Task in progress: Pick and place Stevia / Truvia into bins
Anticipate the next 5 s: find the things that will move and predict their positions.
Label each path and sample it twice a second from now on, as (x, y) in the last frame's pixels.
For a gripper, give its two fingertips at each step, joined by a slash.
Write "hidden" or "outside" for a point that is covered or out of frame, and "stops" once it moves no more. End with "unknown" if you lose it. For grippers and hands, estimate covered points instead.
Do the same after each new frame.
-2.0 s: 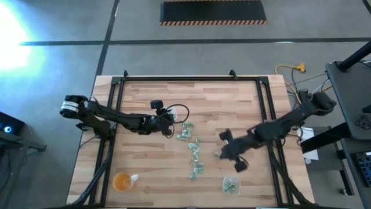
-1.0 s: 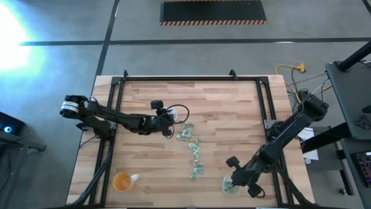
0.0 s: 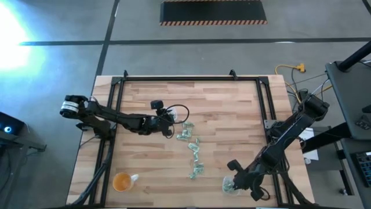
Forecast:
robot's left gripper: (172, 110)/(173, 114) (172, 110)/(173, 114) (172, 110)/(173, 114) (172, 110)/(173, 114) (172, 110)/(173, 114) (172, 110)/(173, 114) (172, 110)/(173, 114) (172, 110)/(173, 114) (172, 111)/(174, 115) (175, 117)/(176, 121) (179, 133)/(178, 137)
robot's right gripper: (234, 189)/(234, 189) (233, 189)/(233, 188) (234, 189)/(234, 189) (235, 187)/(235, 186) (235, 191)/(235, 191) (235, 190)/(235, 189) (233, 189)/(233, 189) (234, 190)/(233, 188) (234, 191)/(230, 184) (224, 179)/(222, 173) (221, 162)/(220, 157)

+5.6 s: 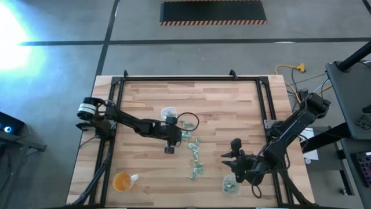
green sweetener packet: (182, 138) (182, 137) (184, 134) (181, 127) (178, 120) stops
robot's left gripper: (182, 136)/(181, 139) (181, 136)/(181, 139) (181, 135)/(181, 135) (179, 122)/(179, 122) (173, 116)/(173, 116) (170, 114)/(170, 114) stops
robot's right gripper: (222, 161)/(221, 156) (222, 160)/(221, 157) (222, 160)/(221, 157) (222, 160)/(221, 157) (222, 160)/(221, 157) (222, 160)/(221, 157) (222, 160)/(221, 157) (210, 165)/(209, 163) (203, 167)/(202, 163) stops

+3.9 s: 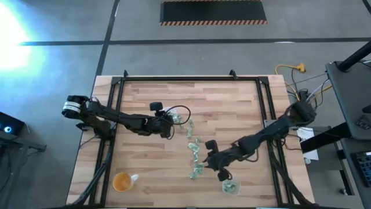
green sweetener packet: (200, 168) (200, 168) (200, 168) (200, 168) (200, 168) (200, 168) (199, 167) (201, 166) (214, 169) (227, 186) (228, 186)
robot's right gripper: (205, 166)/(203, 163) (200, 167)/(199, 163) (201, 166)/(200, 164) (201, 166)/(200, 164) (201, 165)/(200, 163) (201, 164)/(201, 164) (200, 164)/(200, 164) (203, 160)/(203, 160) (217, 169)/(217, 169) (230, 186)/(230, 186) (233, 184)/(232, 183)

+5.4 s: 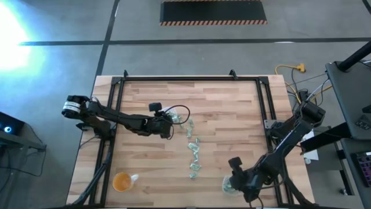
robot's left gripper: (169, 113)/(170, 117) (176, 122)/(177, 126) (182, 129)/(182, 132) (184, 124)/(183, 127) (184, 122)/(183, 125) (183, 123)/(182, 126) (182, 124)/(182, 127) (184, 124)/(184, 124) (183, 118)/(183, 118) (173, 115)/(173, 115) (170, 113)/(170, 113)
robot's right gripper: (232, 184)/(230, 181) (218, 164)/(217, 161) (214, 156)/(214, 154) stops

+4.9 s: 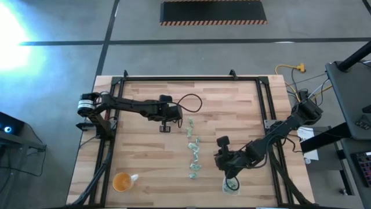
robot's left gripper: (170, 113)/(170, 113) (168, 110)/(168, 113) (166, 113)/(167, 117) (168, 121)/(168, 125) stops
robot's right gripper: (215, 157)/(215, 155) (215, 158)/(214, 156) (206, 162)/(205, 160) (203, 164)/(202, 162) (197, 160)/(196, 158) (199, 163)/(197, 158) (198, 162)/(196, 157) (197, 161)/(196, 158) (197, 160)/(196, 157) (197, 162)/(195, 157) (195, 162)/(193, 158)

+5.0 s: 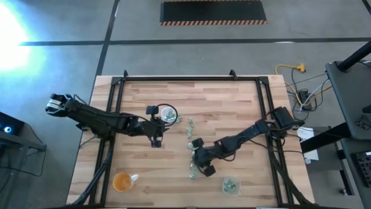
green sweetener packet: (194, 156) (196, 153) (198, 151) (208, 161) (219, 174) (230, 187) stops
robot's left gripper: (168, 123)/(169, 127) (168, 123)/(169, 127) (168, 123)/(169, 127) (168, 123)/(168, 127) (168, 123)/(168, 127) (168, 123)/(168, 127) (167, 123)/(168, 127) (169, 123)/(170, 127) (175, 131)/(175, 135) (188, 135)/(187, 139) (191, 136)/(190, 139)
robot's right gripper: (195, 162)/(193, 158) (194, 160)/(193, 159) (195, 154)/(195, 154) (207, 162)/(207, 162) (226, 183)/(226, 183) (233, 193)/(233, 193) (230, 190)/(230, 189) (232, 192)/(230, 188) (229, 174)/(229, 172) (228, 167)/(228, 165) (228, 167)/(228, 165)

